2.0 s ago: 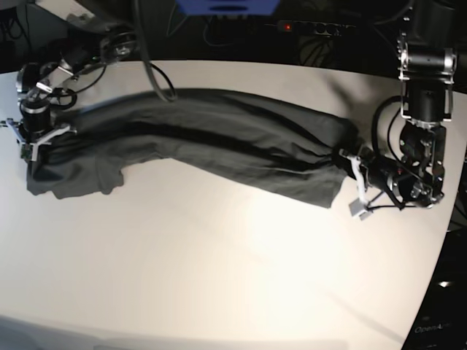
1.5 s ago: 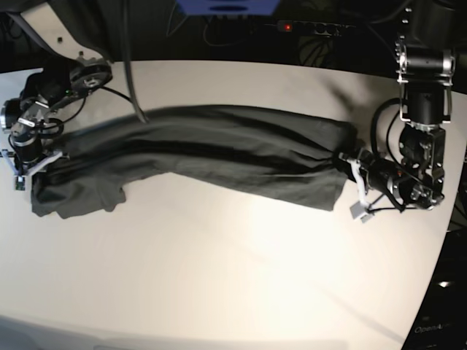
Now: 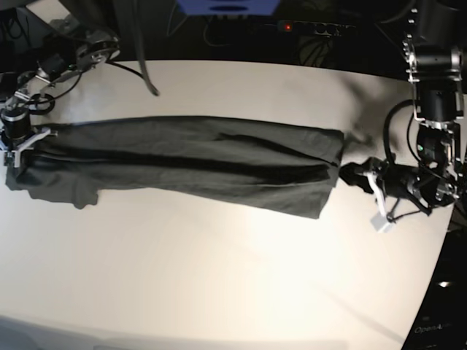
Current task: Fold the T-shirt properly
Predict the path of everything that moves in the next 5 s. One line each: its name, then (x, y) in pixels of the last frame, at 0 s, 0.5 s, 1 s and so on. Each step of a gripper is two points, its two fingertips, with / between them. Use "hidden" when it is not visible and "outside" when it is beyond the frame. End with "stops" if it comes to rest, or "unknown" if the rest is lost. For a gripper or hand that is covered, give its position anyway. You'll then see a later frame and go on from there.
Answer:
robot's left gripper: (343, 174)/(342, 173) (336, 217)/(335, 216) (313, 201)/(311, 200) (319, 187)/(317, 186) (318, 181)/(316, 179) (305, 184)/(303, 183) (305, 184)/(303, 183) (304, 184)/(302, 183) stops
robot's right gripper: (21, 165)/(17, 164) (24, 165)/(19, 164) (24, 165)/(19, 164) (24, 165)/(19, 164) (13, 171)/(8, 171) (10, 182)/(5, 181) (7, 174)/(6, 173) (0, 234)/outside (22, 246)/(14, 245) (62, 214)/(50, 210) (68, 198)/(55, 194)

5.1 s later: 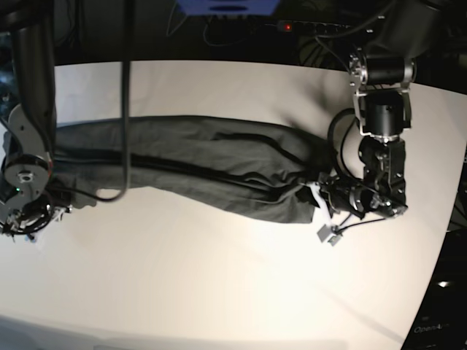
robot's right gripper: (68, 197)/(55, 193) (64, 195)/(63, 195) (65, 196)/(64, 196) (47, 193)/(46, 192) (56, 196)/(55, 196) (45, 196)/(44, 196) (16, 167)/(14, 167) (12, 123)/(10, 122) (14, 123)/(12, 123) (19, 151)/(18, 151) (17, 154)/(16, 154)

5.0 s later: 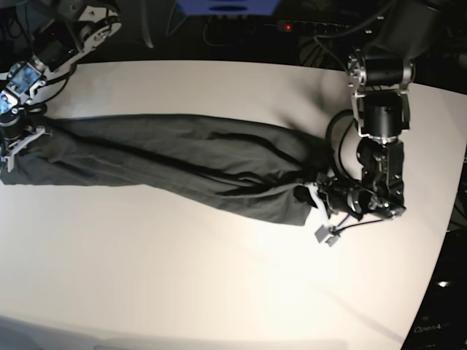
robot's left gripper: (300, 184)/(298, 183) (301, 184)/(299, 183) (315, 179)/(313, 178) (358, 171)/(356, 170) (373, 165)/(371, 164) (371, 164)/(370, 163) stops
robot's right gripper: (18, 154)/(17, 154) (24, 166)/(23, 166) (24, 167)/(23, 167) (27, 169)/(26, 168) (28, 169)/(27, 169) (14, 170)/(13, 170) (1, 162)/(0, 162) (18, 144)/(17, 143) (56, 120)/(45, 118) (76, 115)/(64, 114) (82, 117)/(63, 116)

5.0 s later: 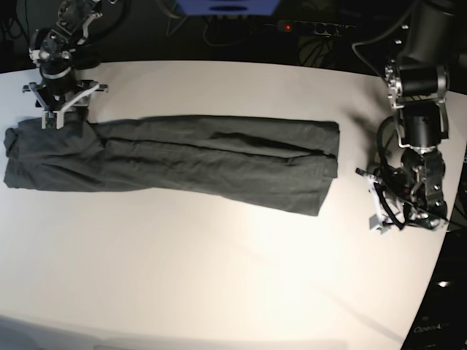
robot's right gripper: (82, 117)/(64, 116) (86, 119)/(70, 118) (77, 126)/(72, 127) (51, 152)/(46, 152) (66, 133)/(56, 135) (84, 116)/(53, 120) (93, 116)/(62, 119) (81, 120)/(73, 120) (71, 127)/(69, 127) (65, 158)/(63, 158) (77, 166)/(75, 167)

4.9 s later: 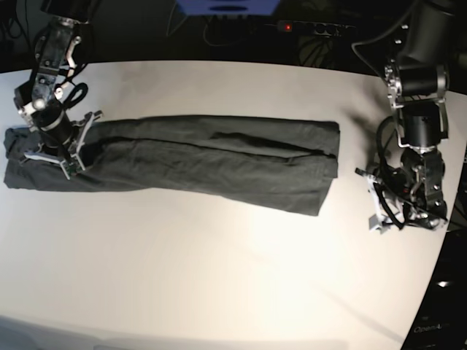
robot's right gripper: (77, 166)/(75, 167) (93, 147)/(72, 158) (87, 147)/(64, 160) (65, 155)/(60, 158) (74, 157)/(68, 160) (89, 159)/(84, 162) (47, 182)/(41, 184) (14, 182)/(9, 183) (1, 172)/outside (30, 152)/(25, 153) (34, 156)/(29, 156)

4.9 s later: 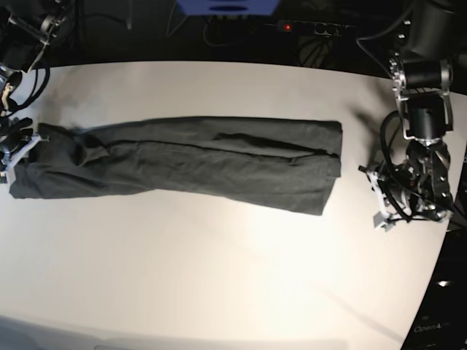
robot's left gripper: (369, 162)/(367, 161) (366, 161)/(364, 160) (369, 155)/(365, 154) (368, 173)/(351, 171) (351, 174)/(334, 173) (334, 166)/(317, 164) (341, 166)/(323, 163) (343, 169)/(327, 171) (329, 181)/(317, 184) (346, 182)/(333, 189) (348, 189)/(334, 202)

